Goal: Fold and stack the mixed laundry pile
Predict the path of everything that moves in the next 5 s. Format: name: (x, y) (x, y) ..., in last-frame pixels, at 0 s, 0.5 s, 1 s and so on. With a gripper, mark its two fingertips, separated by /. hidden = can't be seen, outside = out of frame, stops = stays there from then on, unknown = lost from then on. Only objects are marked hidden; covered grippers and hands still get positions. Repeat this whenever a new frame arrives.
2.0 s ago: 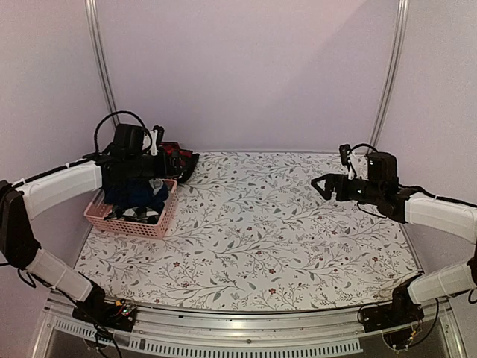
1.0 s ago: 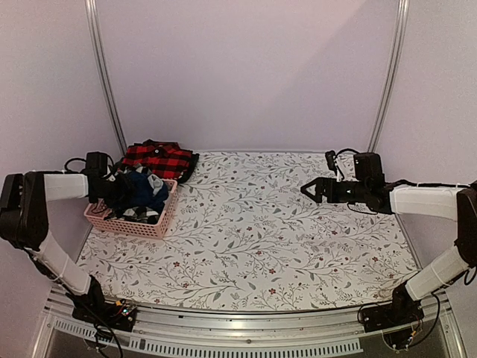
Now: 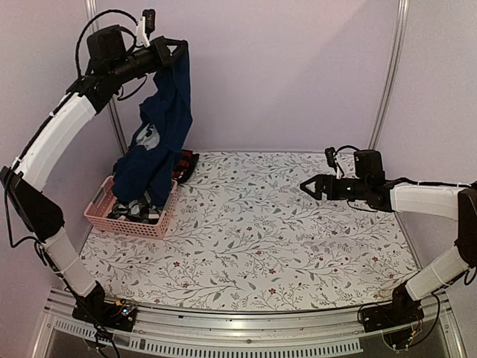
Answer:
navy blue T-shirt: (157, 138) (294, 112) (280, 193) (277, 210) (277, 210) (278, 210) (279, 210) (281, 182) (283, 169) (274, 187) (267, 204)
robot's left gripper: (187, 46)/(188, 45) (251, 33)/(251, 33) (183, 174)/(197, 164) (211, 189)/(233, 186) (196, 194)/(220, 192) (198, 193)/(219, 190) (219, 192)/(222, 192) (223, 136)/(224, 136) (204, 137)/(204, 137) (187, 186)/(201, 187) (184, 193)/(199, 192)
robot's right gripper: (301, 186)/(318, 187) (303, 182)/(321, 183) (311, 191)/(329, 190) (313, 212)/(333, 215) (330, 190)/(351, 197) (332, 190)/(350, 199) (318, 195)/(326, 199) (326, 153)/(327, 153) (336, 134)/(336, 134) (325, 193)/(341, 196) (329, 229)/(343, 233)

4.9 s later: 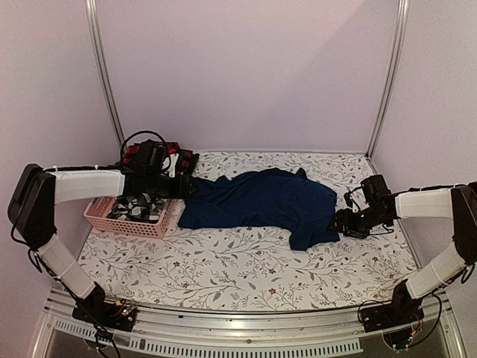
navy blue T-shirt: (267, 204) (267, 204) (265, 200) (265, 202) (263, 204) (262, 204) (266, 194) (270, 183) (276, 169) (284, 154) (288, 170)
robot's left gripper: (184, 191)/(199, 190) (182, 210)/(198, 208) (188, 208)/(209, 207) (201, 217)/(203, 217) (168, 240)/(190, 238) (195, 232)/(209, 232) (206, 248)/(214, 247) (206, 227)/(206, 227) (186, 103)/(186, 103) (167, 68)/(168, 68) (202, 98)/(202, 98)
robot's right gripper: (329, 228)/(344, 233) (335, 225)/(336, 225) (358, 196)/(359, 196) (360, 197)/(360, 197) (363, 199)/(364, 199) (363, 200)/(363, 200) (362, 201)/(363, 201) (363, 198)/(364, 198) (390, 94)/(391, 94) (426, 61)/(426, 62) (380, 97)/(380, 97)

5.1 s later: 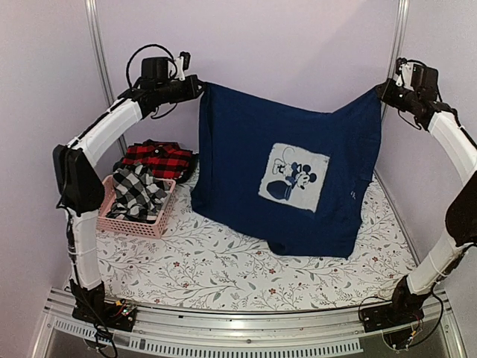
navy blue T-shirt: (288, 172) (291, 162) (294, 159) (286, 163) (280, 195) (277, 199) (275, 202) (273, 205) stops
robot's left gripper: (204, 85)/(205, 85) (184, 50)/(184, 50) (208, 153)/(208, 153) (204, 159)/(205, 159) (182, 203)/(196, 201) (212, 192)/(224, 192) (216, 208)/(224, 208) (201, 226)/(210, 226) (208, 212)/(222, 212) (213, 214)/(226, 215) (212, 214)/(226, 215)
robot's right gripper: (378, 86)/(379, 86) (391, 22)/(392, 22) (359, 133)/(359, 133) (367, 154)/(367, 154) (371, 184)/(384, 192) (346, 188)/(357, 195) (340, 201)/(347, 206) (354, 232)/(358, 236) (346, 202)/(354, 207) (344, 225)/(357, 233) (342, 239)/(350, 243)

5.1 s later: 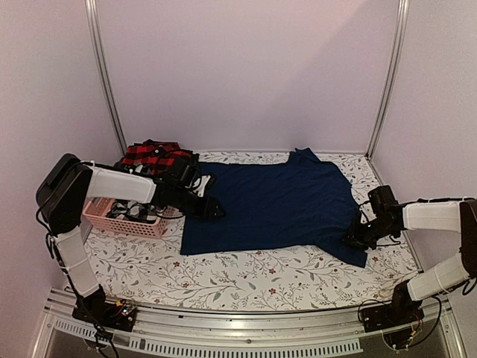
navy blue T-shirt: (272, 207) (272, 207) (273, 210) (274, 214) (273, 215) (272, 219) (273, 225) (273, 225) (275, 224) (279, 219) (279, 219)
robot's left gripper: (212, 215)/(226, 215) (204, 228)/(218, 229) (198, 234)/(212, 235) (206, 217)/(220, 218) (205, 226)/(218, 227) (198, 241)/(212, 243) (203, 160)/(220, 158) (206, 164)/(222, 163) (205, 168)/(221, 167) (197, 173)/(209, 171) (205, 167)/(218, 166)
robot's right gripper: (341, 241)/(346, 244) (334, 242)/(335, 242) (329, 272)/(330, 272) (315, 227)/(332, 231) (307, 239)/(321, 241) (308, 253)/(322, 257) (321, 160)/(337, 165) (309, 162)/(328, 162) (306, 169)/(326, 165) (323, 166)/(342, 164) (332, 164)/(349, 166)

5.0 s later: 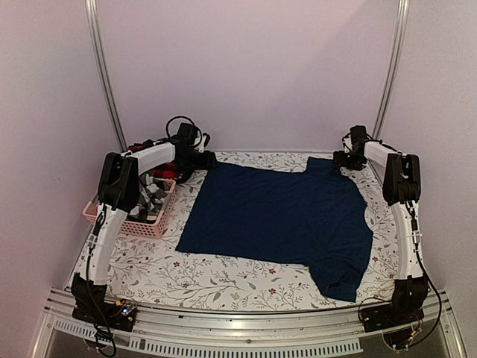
robot's left gripper: (205, 167)/(218, 166) (204, 178)/(216, 180) (197, 184)/(210, 185) (206, 164)/(217, 164) (210, 167)/(216, 166) (215, 165)/(215, 165) (211, 153)/(211, 153) (211, 152)/(212, 152) (210, 155)/(211, 155) (202, 163)/(202, 163) (201, 160)/(201, 160)
robot's right gripper: (332, 164)/(349, 166) (338, 165)/(355, 167) (338, 159)/(354, 162) (338, 164)/(351, 168) (340, 169)/(348, 172) (343, 163)/(343, 163) (344, 151)/(345, 151) (339, 155)/(347, 159) (339, 165)/(340, 165) (332, 151)/(332, 152) (335, 161)/(336, 162)

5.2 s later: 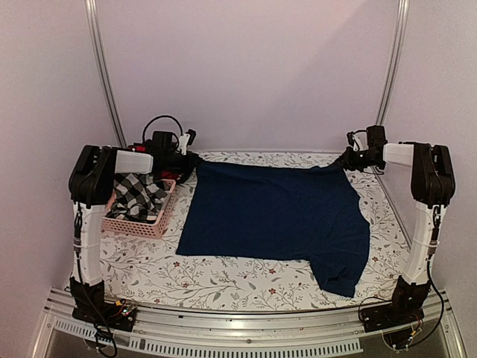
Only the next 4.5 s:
navy blue T-shirt: (277, 216) (278, 219) (278, 223) stops
robot's left gripper: (201, 160)/(201, 161) (200, 173)/(200, 173) (202, 179)/(202, 179) (198, 176)/(201, 179) (195, 166)/(205, 174) (210, 170)/(220, 177) (210, 170)/(221, 177) (210, 170)/(221, 177) (208, 172)/(219, 179) (206, 173)/(218, 179)
robot's right gripper: (337, 162)/(337, 162) (342, 180)/(342, 181) (345, 187)/(345, 188) (348, 190)/(349, 190) (347, 187)/(357, 192) (339, 187)/(350, 191) (336, 189)/(345, 192) (333, 195)/(334, 195) (322, 204)/(322, 204) (315, 214)/(325, 214)

